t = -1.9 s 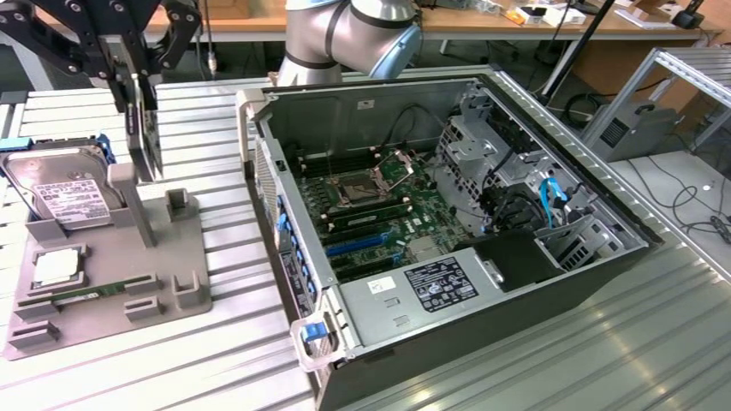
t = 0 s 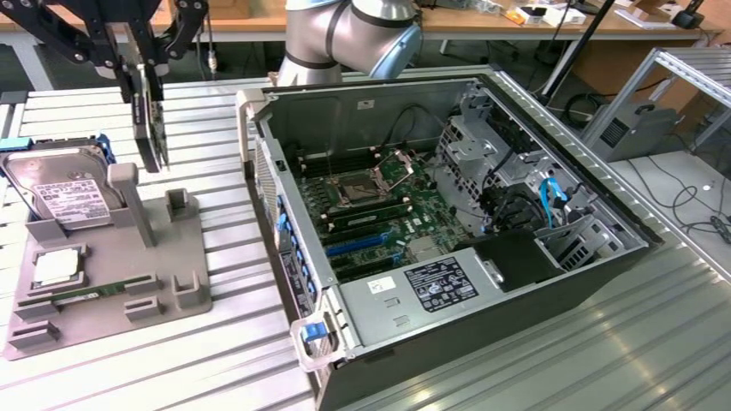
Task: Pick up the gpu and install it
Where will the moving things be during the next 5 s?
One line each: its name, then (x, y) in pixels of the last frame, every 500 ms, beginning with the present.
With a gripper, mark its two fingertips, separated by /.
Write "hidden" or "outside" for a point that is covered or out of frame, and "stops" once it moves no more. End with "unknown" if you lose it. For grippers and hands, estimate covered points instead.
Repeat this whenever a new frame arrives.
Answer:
graphics card: (145, 107) (158, 105) (168, 103) (180, 101) (192, 99) (204, 97) (218, 94) (228, 94) (236, 95) (245, 95) (254, 96)
gripper: (152, 93)/(131, 94) (163, 92)/(143, 93) (174, 91)/(154, 93) (184, 90)/(164, 92) (196, 90)/(177, 91) (207, 89)/(188, 90) (222, 88)/(203, 89) (234, 87)/(216, 88) (242, 86)/(225, 88) (252, 86)/(234, 87) (260, 85)/(243, 86)

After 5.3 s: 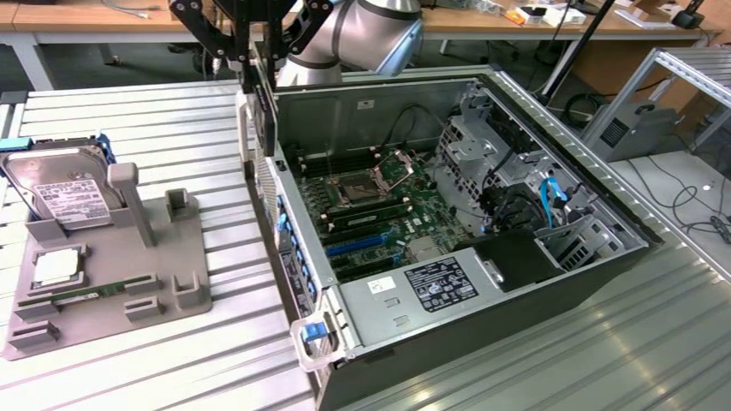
graphics card: (259, 96) (271, 99) (280, 100) (286, 100) (293, 100) (299, 100) (305, 100) (310, 100) (317, 100) (326, 103) (344, 104)
gripper: (266, 85)/(249, 86) (274, 84)/(257, 85) (281, 84)/(264, 85) (288, 83)/(272, 84) (295, 83)/(279, 84) (299, 83)/(283, 84) (305, 82)/(289, 84) (312, 82)/(296, 83) (319, 82)/(303, 83) (327, 87)/(311, 89) (344, 90)/(329, 91)

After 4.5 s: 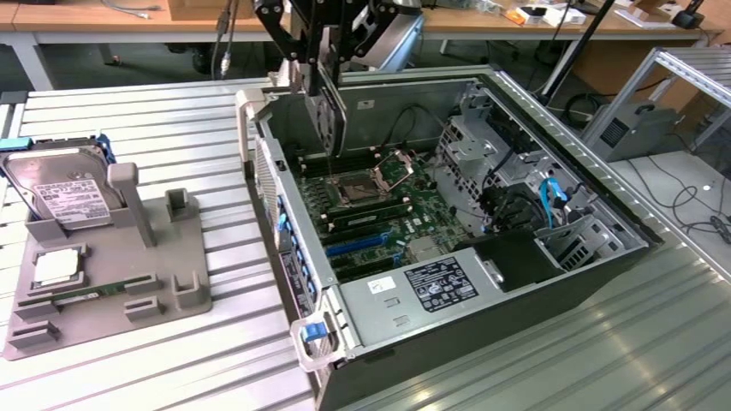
graphics card: (326, 103) (344, 104) (357, 104) (365, 105) (371, 106) (377, 106) (383, 107) (389, 107) (395, 108) (399, 109) (404, 111)
gripper: (327, 87)/(311, 89) (344, 90)/(329, 91) (356, 89)/(342, 90) (364, 89)/(350, 90) (371, 90)/(357, 91) (374, 92)/(360, 94) (384, 95)/(371, 96) (394, 96)/(380, 97) (401, 97)/(388, 98) (406, 99)/(393, 100) (411, 100)/(399, 101)

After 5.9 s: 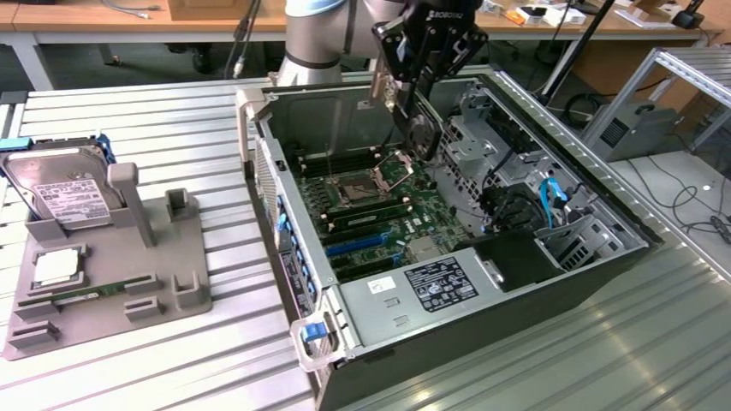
graphics card: (412, 113) (417, 116) (420, 119) (423, 122) (426, 125) (429, 128) (432, 131) stops
gripper: (417, 102)/(405, 104) (419, 106)/(407, 107) (425, 110)/(413, 111) (427, 113)/(416, 114) (429, 117)/(418, 118) (433, 121)/(422, 122) (437, 122)/(426, 123) (437, 124)/(426, 125) stops

